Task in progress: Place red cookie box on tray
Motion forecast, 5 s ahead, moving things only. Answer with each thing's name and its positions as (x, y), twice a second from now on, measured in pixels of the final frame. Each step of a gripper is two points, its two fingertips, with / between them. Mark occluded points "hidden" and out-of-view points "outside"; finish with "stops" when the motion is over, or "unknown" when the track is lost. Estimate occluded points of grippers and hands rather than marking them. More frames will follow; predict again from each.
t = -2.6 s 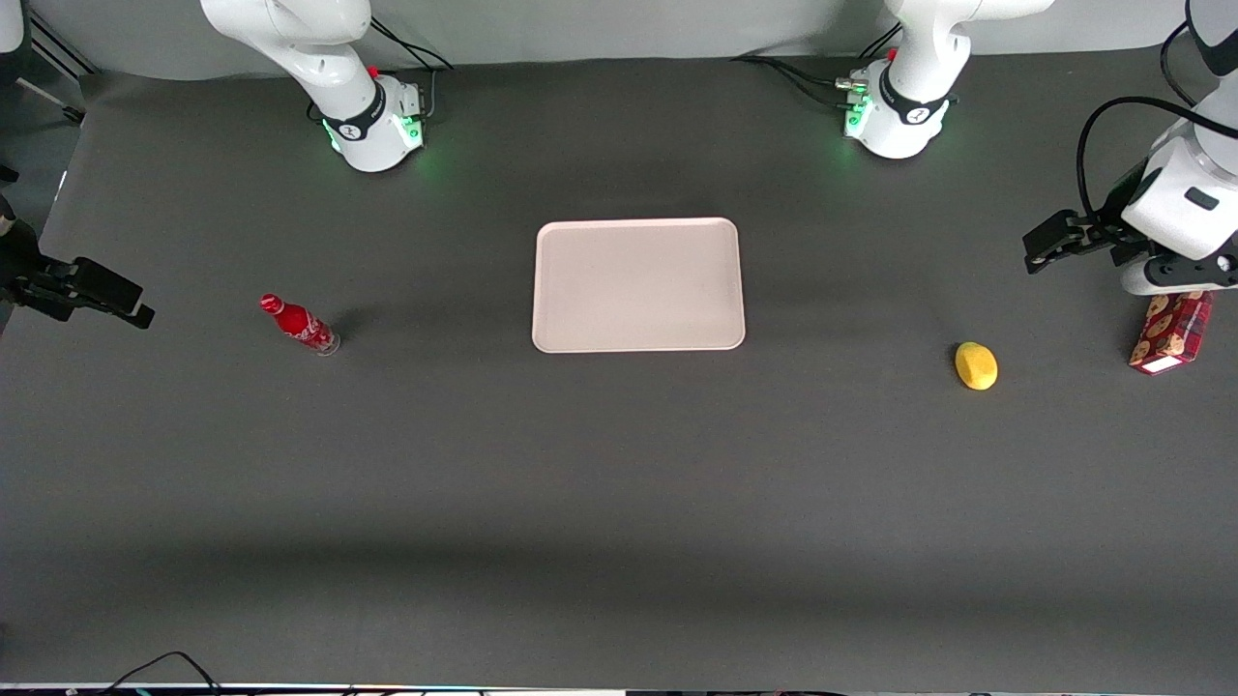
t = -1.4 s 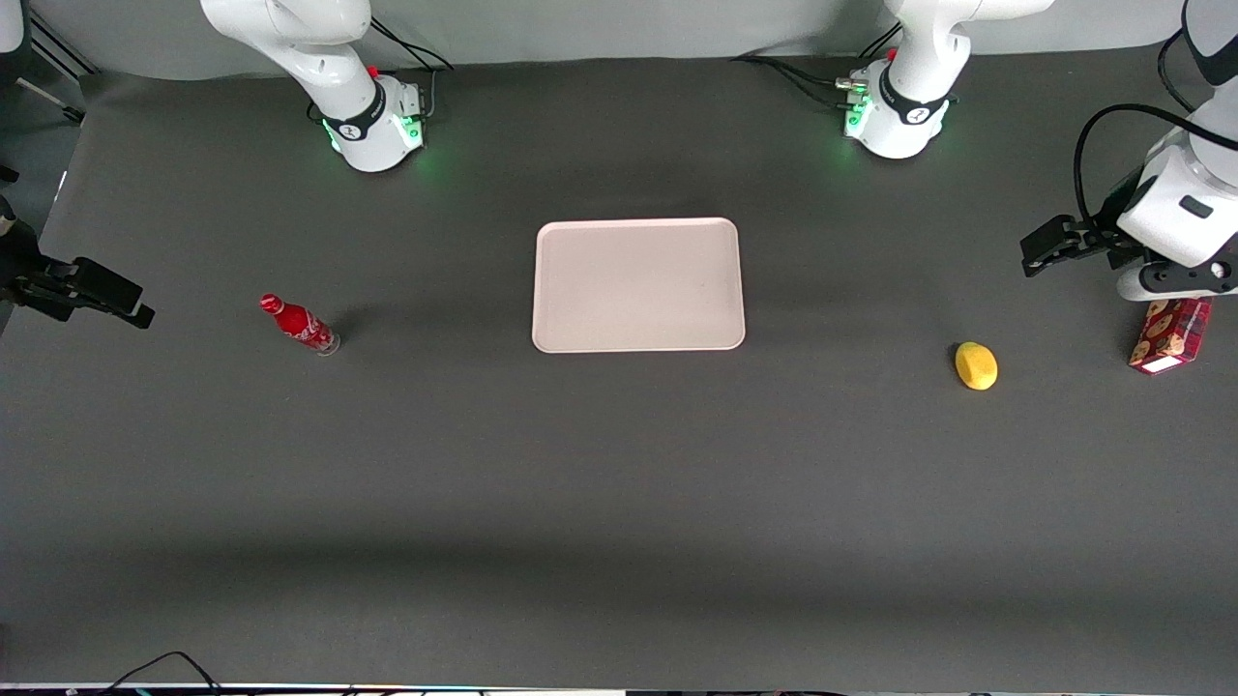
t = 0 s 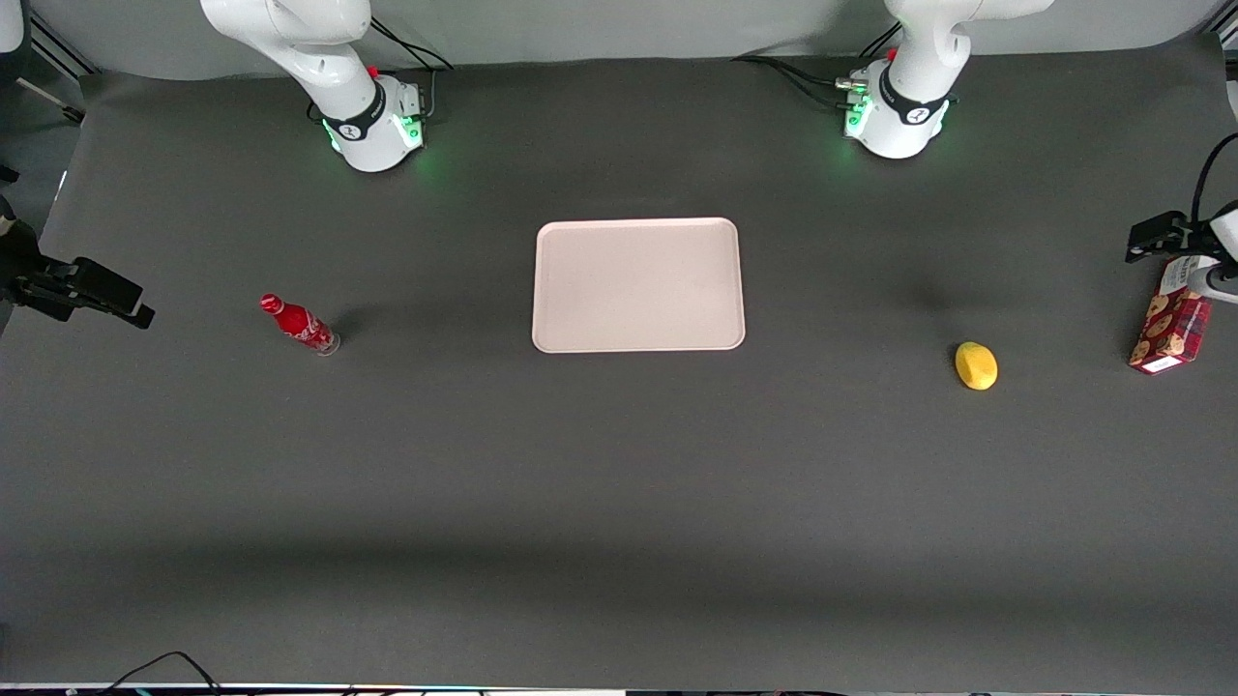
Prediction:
red cookie box: (1178, 305) (1178, 305) (1178, 305) (1178, 305) (1178, 305) (1178, 305) (1185, 310) (1217, 330) (1236, 342) hidden (1169, 355)
gripper: (1132, 255)/(1207, 273) (1191, 245)/outside (1212, 269)/outside (1194, 288)/outside (1182, 287)/(1236, 311) (1166, 282)/(1217, 304) (1164, 299)/(1186, 309) (1184, 312)/(1193, 315) outside outside (1222, 318)/(1230, 320)

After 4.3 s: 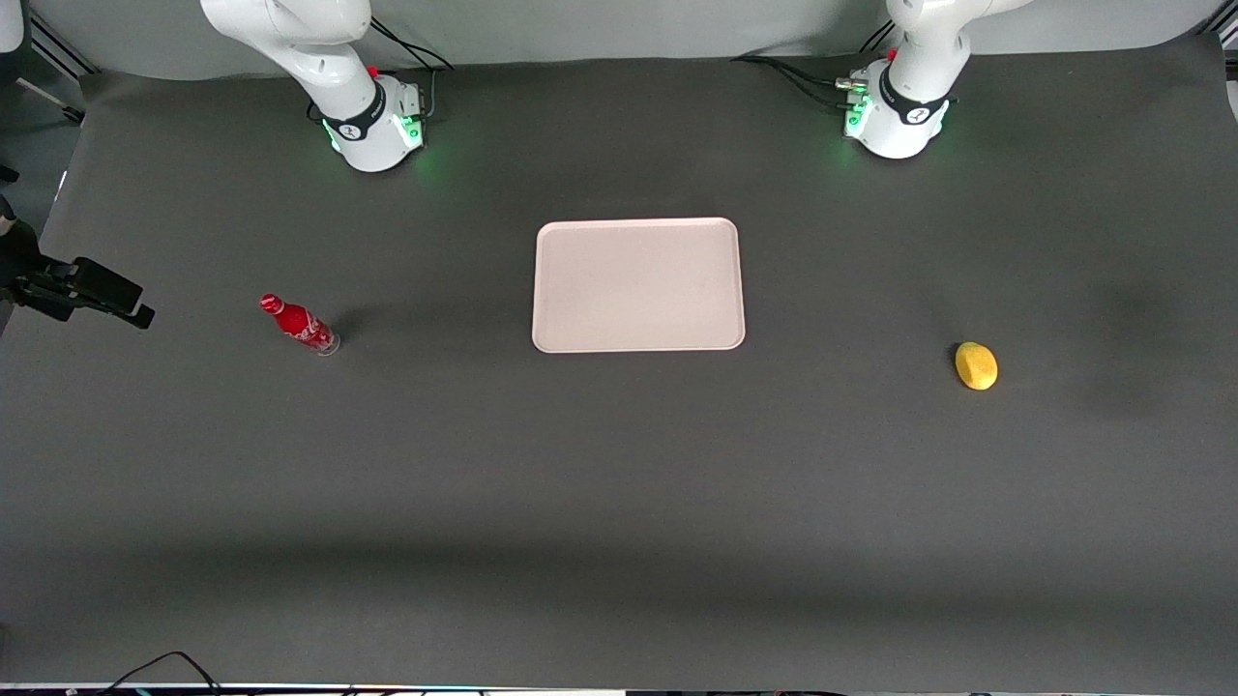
red cookie box: hidden (1236, 367) (1083, 338) (922, 307) (776, 275) (716, 242) (704, 235) (704, 250) (703, 262) stops
gripper: outside outside (1130, 324)/(1138, 325) (892, 303)/(901, 302) (771, 273)/(779, 272) (702, 229)/(708, 229) (704, 234)/(710, 234) (703, 257)/(708, 257) (700, 262)/(706, 262) (686, 267)/(719, 266) (679, 275)/(728, 273)

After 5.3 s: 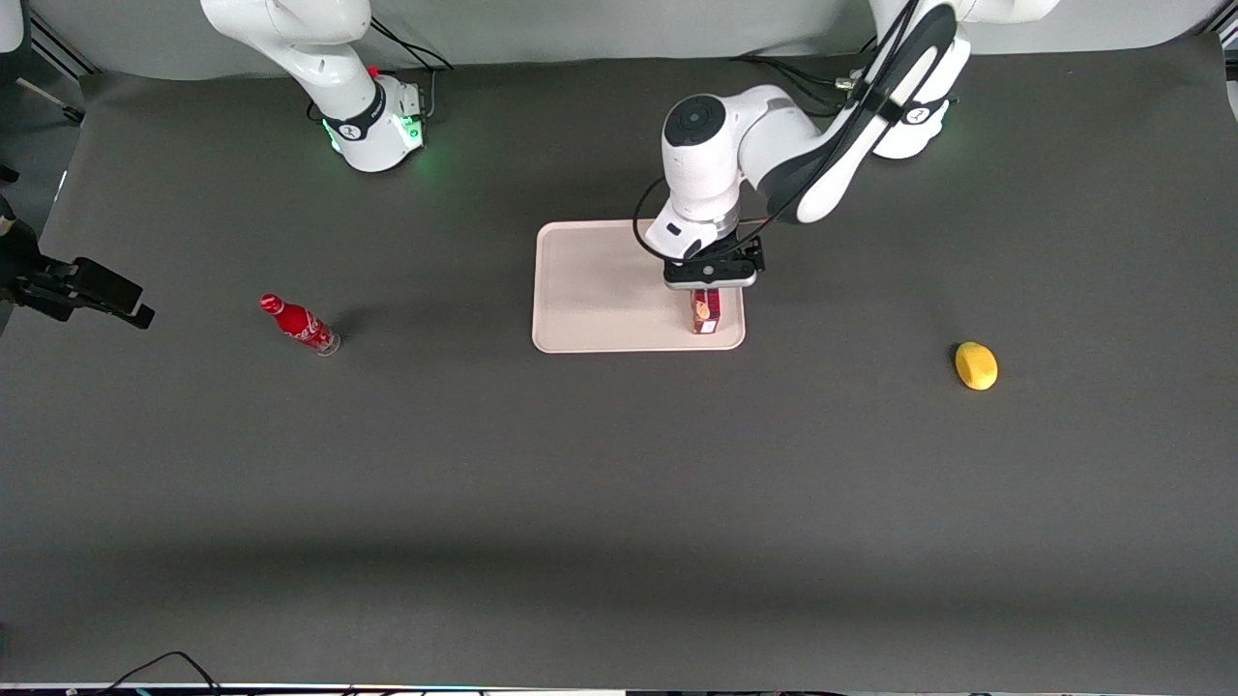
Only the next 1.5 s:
gripper: (690, 285)/(744, 281) (755, 261)/(821, 258) (916, 253)/(995, 251) (1032, 263)/(1113, 258)

